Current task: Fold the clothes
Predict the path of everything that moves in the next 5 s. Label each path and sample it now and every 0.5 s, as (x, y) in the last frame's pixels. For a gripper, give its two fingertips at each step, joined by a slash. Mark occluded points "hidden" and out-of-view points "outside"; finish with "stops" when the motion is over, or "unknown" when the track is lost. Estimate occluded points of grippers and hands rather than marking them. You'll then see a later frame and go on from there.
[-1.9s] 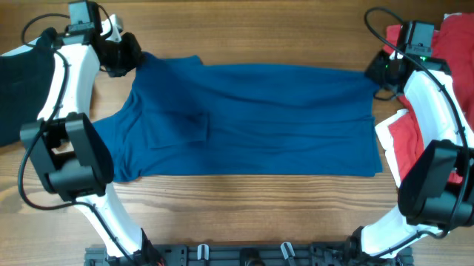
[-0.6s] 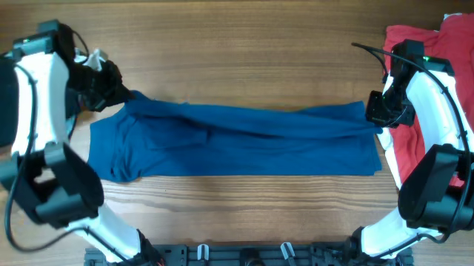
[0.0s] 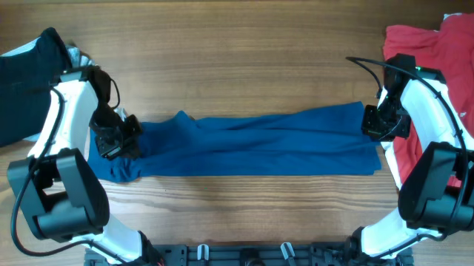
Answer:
robot's left gripper: (142, 158)/(142, 158) (130, 149)/(140, 143) (190, 125)/(200, 120) (196, 142)/(197, 142) (220, 149)/(220, 149) (173, 131)/(174, 131) (148, 159)/(149, 158) (129, 161)/(131, 159) stops
robot's right gripper: (374, 139)/(375, 140) (373, 144)/(379, 146) (373, 143)/(380, 144) (373, 143)/(381, 144) (373, 142)/(381, 144) (373, 140)/(381, 142) (366, 138)/(386, 143) (343, 135)/(367, 140) (340, 138)/(364, 145) (347, 133)/(364, 138) (350, 143)/(358, 145)

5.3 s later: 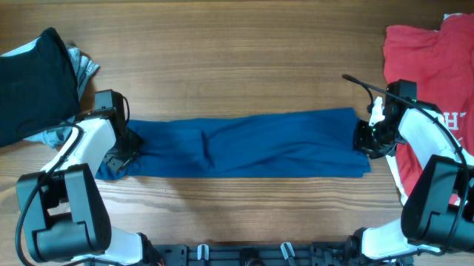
blue shirt: (238, 146) (237, 147) (237, 147) (237, 146) (260, 139) (242, 138) (230, 140) (226, 140) stops
robot's left gripper: (129, 161)/(131, 159) (129, 161)/(132, 159) (127, 163)/(133, 157) (124, 166)/(134, 155) (118, 143)/(134, 128) (126, 142)/(142, 127) (127, 144)/(143, 129) (127, 144)/(143, 129) (127, 144)/(143, 129) (123, 148)/(145, 131) (151, 151)/(171, 138)
robot's right gripper: (356, 148)/(361, 150) (359, 162)/(364, 164) (365, 142)/(381, 148) (347, 143)/(367, 148) (365, 137)/(366, 137) (329, 99)/(329, 99) (273, 120)/(274, 120) (255, 125)/(258, 124) (235, 130)/(243, 125) (269, 113)/(281, 110) (268, 112)/(281, 109)

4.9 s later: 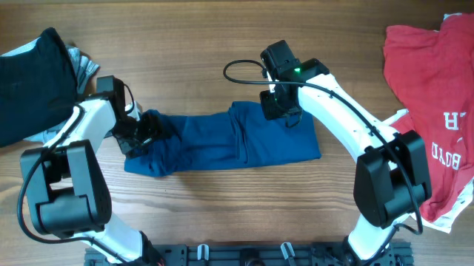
blue shirt: (224, 140) (223, 138) (211, 133) (206, 131) (205, 127) (203, 125) (203, 125) (203, 125) (203, 126) (210, 136) (216, 142)
robot's left gripper: (149, 152)/(170, 138) (167, 148)/(167, 148) (109, 100)/(109, 100) (213, 107)/(218, 107) (143, 76)/(160, 69) (147, 93)/(163, 85) (150, 92)/(166, 84) (150, 92)/(166, 84) (150, 92)/(166, 84) (151, 93)/(166, 84) (186, 88)/(203, 85)
robot's right gripper: (268, 112)/(281, 109) (268, 113)/(282, 110) (303, 106)/(318, 106) (304, 108)/(319, 108) (267, 111)/(281, 107) (189, 122)/(208, 118) (209, 130)/(210, 130) (230, 143)/(249, 144) (214, 141)/(233, 139) (241, 168)/(242, 168) (248, 173)/(248, 173)

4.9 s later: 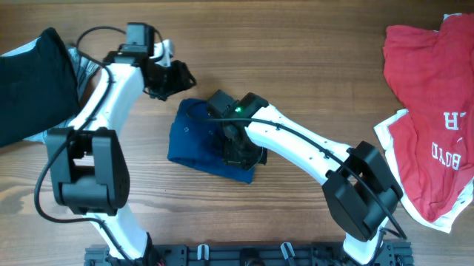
blue shirt: (214, 140) (223, 149) (233, 153) (235, 154) (241, 147) (249, 139) (257, 131) (259, 133) stops
robot's left gripper: (181, 87)/(197, 82) (204, 114)/(204, 114) (201, 135)/(201, 135) (200, 134)/(202, 134) (198, 148)/(198, 148) (200, 117)/(200, 117) (224, 126)/(224, 126) (236, 130)/(236, 130) (234, 142)/(234, 142) (199, 143)/(199, 143) (227, 123)/(229, 122)
robot's right gripper: (241, 167)/(242, 167) (258, 172)/(258, 172) (285, 173)/(290, 173) (245, 145)/(257, 145) (271, 164)/(283, 165) (286, 118)/(302, 117) (265, 160)/(274, 161) (268, 167)/(277, 170) (270, 168)/(278, 171) (272, 171)/(280, 174) (273, 172)/(282, 176)

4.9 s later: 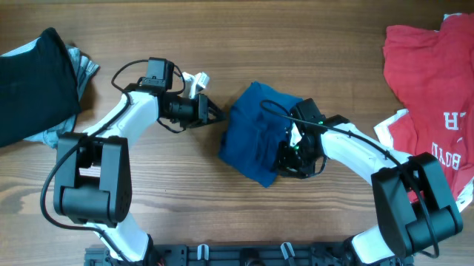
blue shirt: (260, 134) (259, 134) (247, 134) (246, 134) (253, 131) (257, 131) (274, 128) (284, 124) (286, 120) (280, 120) (261, 126)
robot's left gripper: (225, 118)/(228, 117) (232, 144)/(232, 144) (209, 151)/(213, 150) (181, 116)/(199, 114) (180, 118)/(199, 116) (180, 118)/(199, 116) (180, 118)/(199, 116) (194, 80)/(211, 80) (243, 124)/(258, 126) (224, 132)/(241, 131) (214, 125)/(235, 121)
robot's right gripper: (273, 172)/(282, 176) (274, 174)/(283, 177) (275, 175)/(283, 178) (278, 121)/(286, 123) (282, 103)/(283, 103) (299, 120)/(299, 120) (320, 110)/(320, 111) (322, 121)/(323, 122) (327, 106)/(328, 107) (275, 105)/(276, 104) (275, 108)/(278, 107)

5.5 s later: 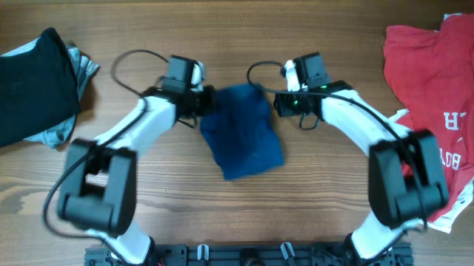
blue shirt: (242, 131) (119, 83) (47, 57) (49, 54) (47, 68) (47, 74) (44, 78) stops
robot's left gripper: (213, 100)/(213, 100) (50, 55)/(51, 55) (8, 41)/(8, 40) (20, 27)/(20, 27) outside (6, 76)/(28, 51) (59, 71)/(77, 51) (13, 91)/(22, 67) (51, 51)/(73, 30) (146, 133)/(178, 119) (122, 121)/(163, 112)
robot's right gripper: (276, 101)/(291, 99) (290, 66)/(308, 64) (292, 63)/(310, 62) (294, 63)/(312, 63) (294, 64)/(312, 63) (295, 73)/(313, 73) (296, 81)/(315, 81) (296, 80)/(316, 81) (310, 77)/(344, 85) (316, 117)/(350, 126) (343, 124)/(381, 132)

